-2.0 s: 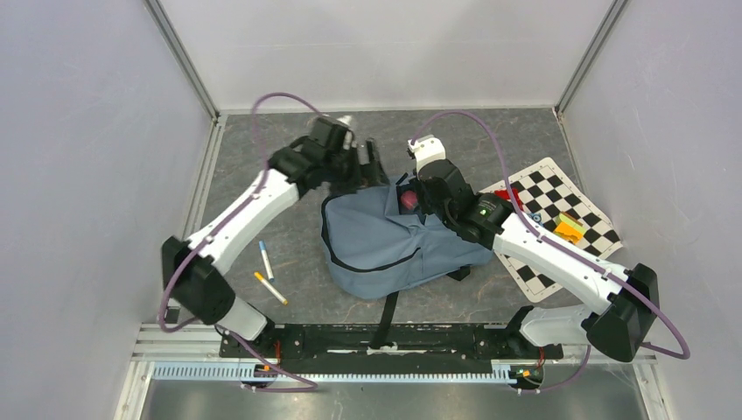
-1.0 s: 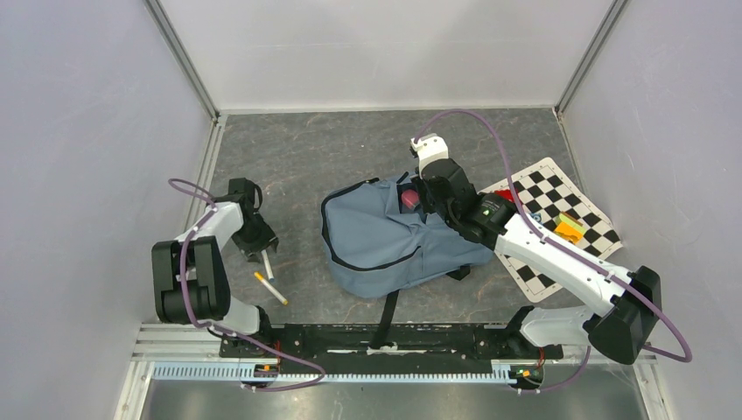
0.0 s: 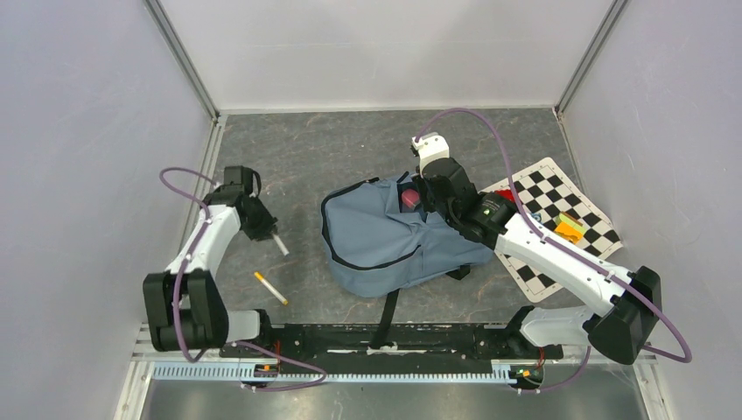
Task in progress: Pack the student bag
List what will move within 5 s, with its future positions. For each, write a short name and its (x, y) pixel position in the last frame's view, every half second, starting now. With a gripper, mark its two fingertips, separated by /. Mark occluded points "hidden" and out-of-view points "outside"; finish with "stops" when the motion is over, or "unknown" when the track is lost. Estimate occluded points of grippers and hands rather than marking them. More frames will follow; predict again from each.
white marker with blue cap: (277, 239) (379, 184) (410, 191) (413, 202) (415, 205) hidden hidden hidden hidden hidden hidden
white marker with yellow cap: (270, 288) (270, 288) (270, 288) (270, 288) (270, 288) (270, 288) (270, 288) (270, 288) (270, 288) (271, 284) (274, 257)
robot's left gripper: (274, 235)/(276, 233) (377, 179)/(379, 178) (414, 191)/(416, 189) (412, 202)/(414, 199) (423, 208)/(426, 203) (396, 210)/(420, 191) (294, 203)/(318, 180) (258, 272)/(274, 247) (257, 289)/(266, 269) (261, 279)/(263, 273) (255, 254)/(256, 252)

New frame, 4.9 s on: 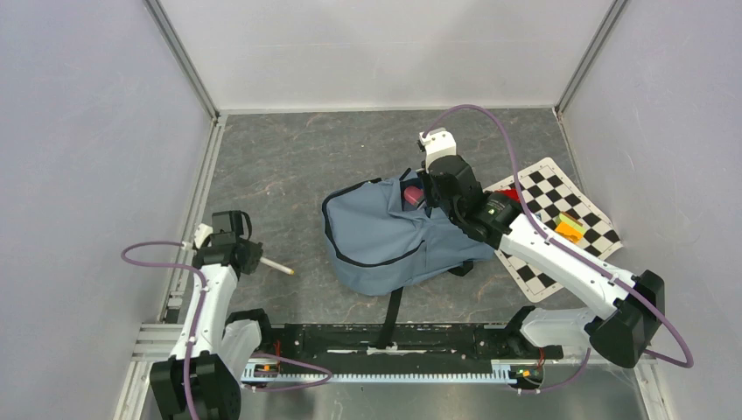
white marker with yellow cap: (272, 265) (286, 192) (376, 178) (407, 180) (412, 192) (412, 197) hidden hidden hidden hidden hidden
robot's left gripper: (257, 259)/(257, 257) (275, 179)/(276, 177) (366, 165)/(367, 163) (399, 170)/(400, 168) (409, 190)/(410, 188) (394, 202)/(410, 178) (318, 220)/(344, 200) (339, 240)/(343, 237) (327, 205)/(329, 204) (320, 171)/(347, 161) (383, 195)/(394, 193)
robot's right gripper: (429, 180)/(429, 180) (428, 180)/(428, 180) (426, 177)/(426, 177) (427, 177)/(427, 177) (427, 175)/(427, 175) (426, 175)/(426, 175) (417, 201)/(417, 201) (414, 234)/(414, 234) (391, 213)/(409, 192) (396, 166)/(422, 156) (399, 168)/(412, 166)

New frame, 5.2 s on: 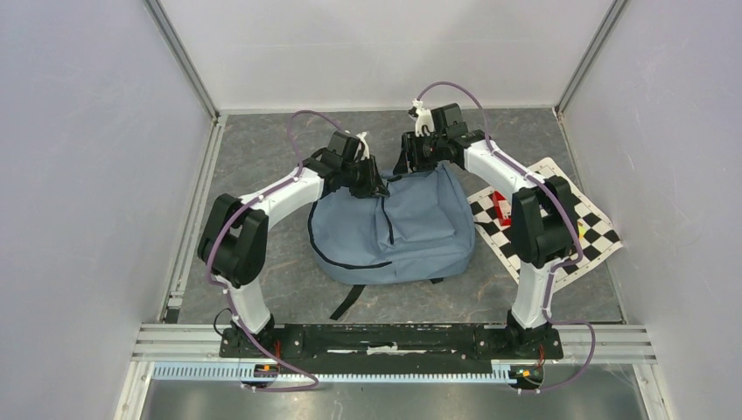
robot's left gripper: (385, 196)/(389, 195) (387, 197)/(388, 197) (387, 198)/(388, 198) (377, 197)/(391, 194) (380, 176)/(396, 170) (371, 189)/(386, 185) (367, 176)/(383, 169) (368, 181)/(385, 173) (371, 191)/(386, 185) (377, 191)/(385, 188) (379, 190)/(383, 188)
robot's right gripper: (395, 172)/(405, 170) (394, 181)/(403, 180) (394, 181)/(397, 180) (398, 181)/(398, 181) (396, 196)/(396, 196) (391, 208)/(391, 208) (392, 182)/(400, 177) (385, 192)/(393, 186) (387, 202)/(394, 197) (393, 197)/(399, 192) (389, 202)/(395, 198)

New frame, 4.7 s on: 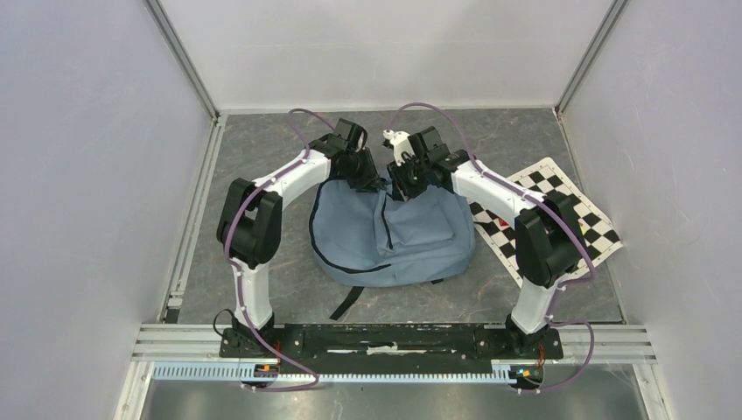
robot's right gripper: (393, 198)/(399, 193) (390, 200)/(391, 199) (390, 205)/(390, 205) (393, 223)/(393, 223) (387, 206)/(392, 202) (383, 208)/(389, 202) (387, 202)/(387, 202) (392, 214)/(392, 214) (392, 212)/(394, 209) (386, 206)/(392, 199) (386, 199)/(386, 199)

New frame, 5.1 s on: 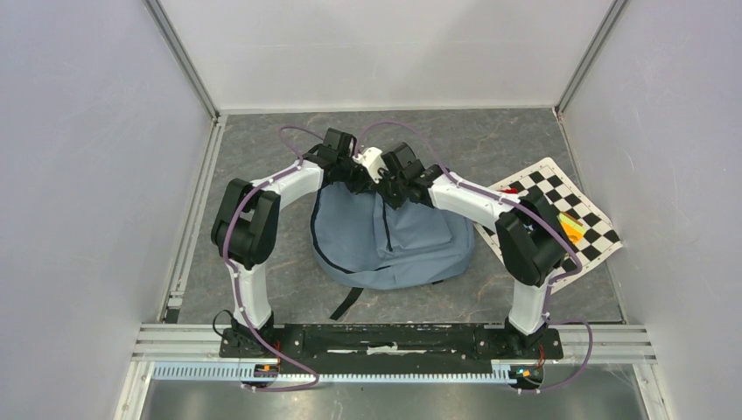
blue backpack: (392, 231) (393, 231) (395, 233) (396, 234) stops
robot's left gripper: (382, 187)/(382, 187) (383, 188)/(383, 188) (385, 190)/(385, 190) (386, 188)/(386, 188) (368, 181)/(392, 173) (373, 210)/(393, 206) (385, 209)/(385, 209) (391, 212)/(391, 212) (387, 208)/(387, 208) (377, 196)/(377, 196) (355, 146)/(355, 145)
robot's right gripper: (386, 199)/(386, 199) (389, 213)/(389, 213) (391, 219)/(391, 219) (394, 218)/(394, 218) (398, 224)/(398, 224) (399, 225)/(399, 225) (399, 230)/(399, 230) (403, 243)/(403, 243) (415, 264)/(415, 264) (405, 256)/(405, 256) (402, 259)/(402, 259)

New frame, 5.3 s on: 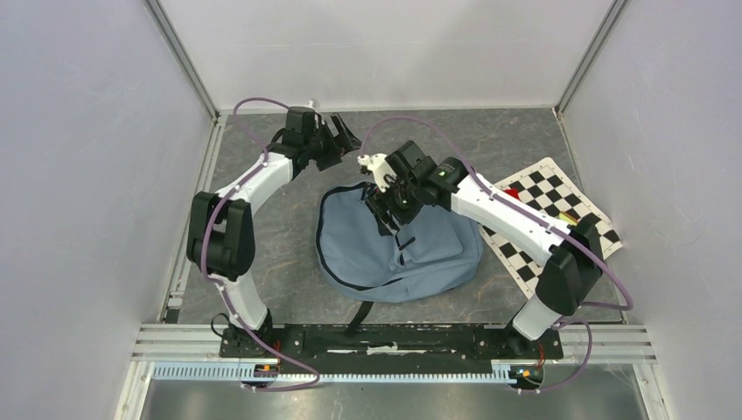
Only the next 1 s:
robot's left gripper: (342, 159)/(363, 145) (308, 169)/(333, 155) (258, 167)/(287, 150)
robot's right gripper: (381, 232)/(397, 216) (435, 190)/(464, 181) (504, 162)/(540, 161)

